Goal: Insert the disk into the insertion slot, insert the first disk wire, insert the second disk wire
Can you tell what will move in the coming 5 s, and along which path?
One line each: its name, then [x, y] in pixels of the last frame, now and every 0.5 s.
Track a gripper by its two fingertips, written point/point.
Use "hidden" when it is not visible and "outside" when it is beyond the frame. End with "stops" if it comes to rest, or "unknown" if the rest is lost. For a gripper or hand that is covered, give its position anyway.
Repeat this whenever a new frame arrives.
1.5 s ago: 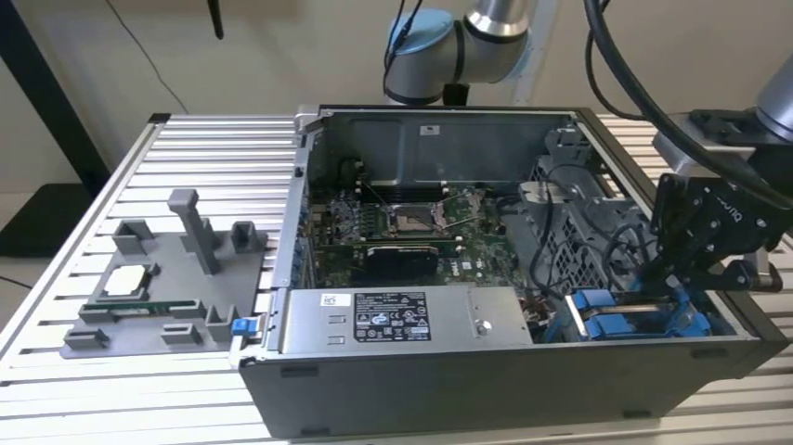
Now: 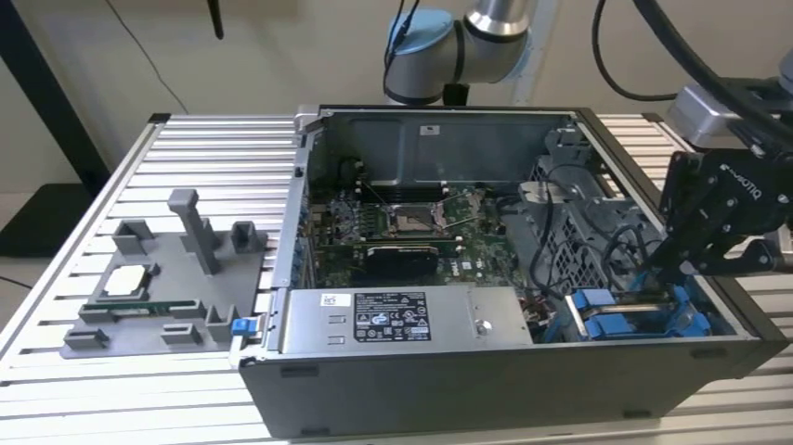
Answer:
gripper: [651, 226]/[700, 299] [651, 224]/[700, 297] [651, 221]/[700, 294] [651, 218]/[699, 291] [653, 217]/[703, 290] [661, 215]/[712, 288] [669, 213]/[721, 287] [671, 216]/[723, 290] [667, 212]/[716, 286] [666, 210]/[713, 286] [680, 255]/[680, 255]

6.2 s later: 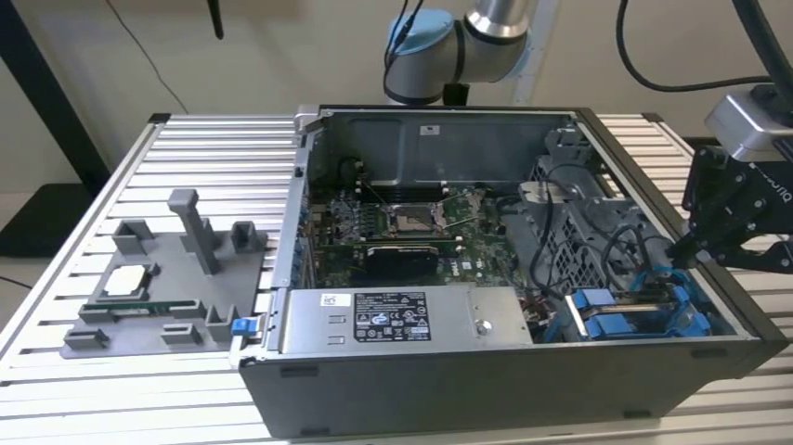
gripper: [682, 257]/[682, 257] [683, 255]/[683, 255] [683, 252]/[683, 252] [679, 248]/[679, 248] [670, 244]/[670, 244] [658, 241]/[658, 241] [644, 242]/[644, 242] [635, 244]/[635, 244] [630, 249]/[630, 249] [630, 257]/[630, 257] [629, 262]/[629, 262]

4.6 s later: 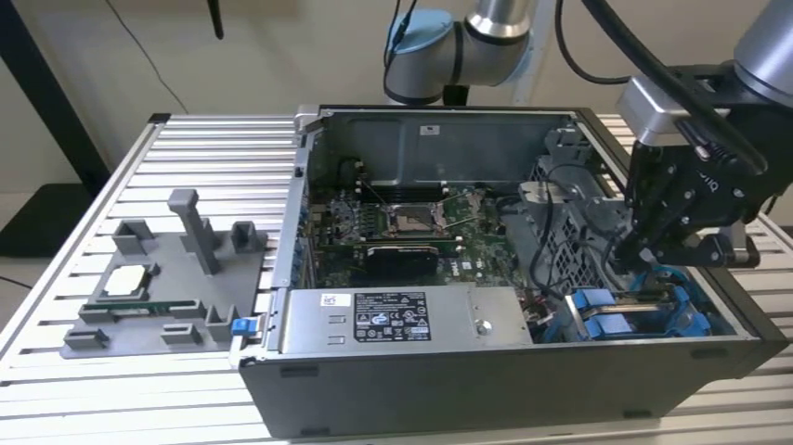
gripper: [630, 258]/[630, 258] [628, 263]/[628, 263] [627, 265]/[627, 265] [628, 268]/[628, 268] [629, 273]/[629, 273] [632, 276]/[632, 276] [634, 279]/[634, 279] stops

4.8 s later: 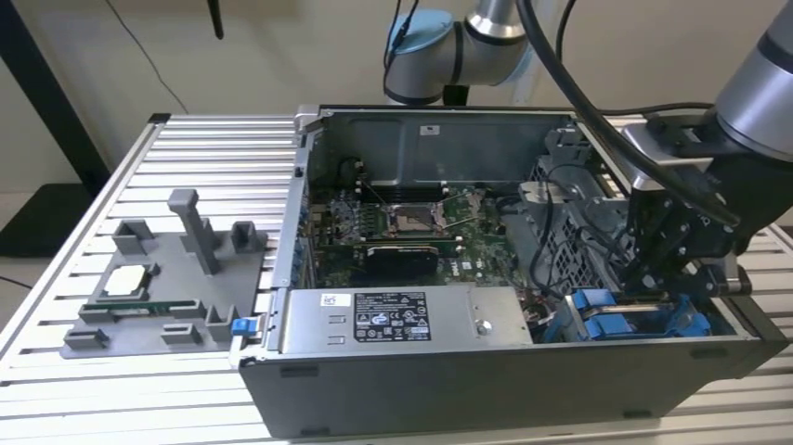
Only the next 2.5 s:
gripper: [635, 283]/[635, 283] [633, 285]/[633, 285] [621, 241]/[664, 317] [626, 233]/[670, 310] [632, 224]/[678, 301] [637, 217]/[685, 294]

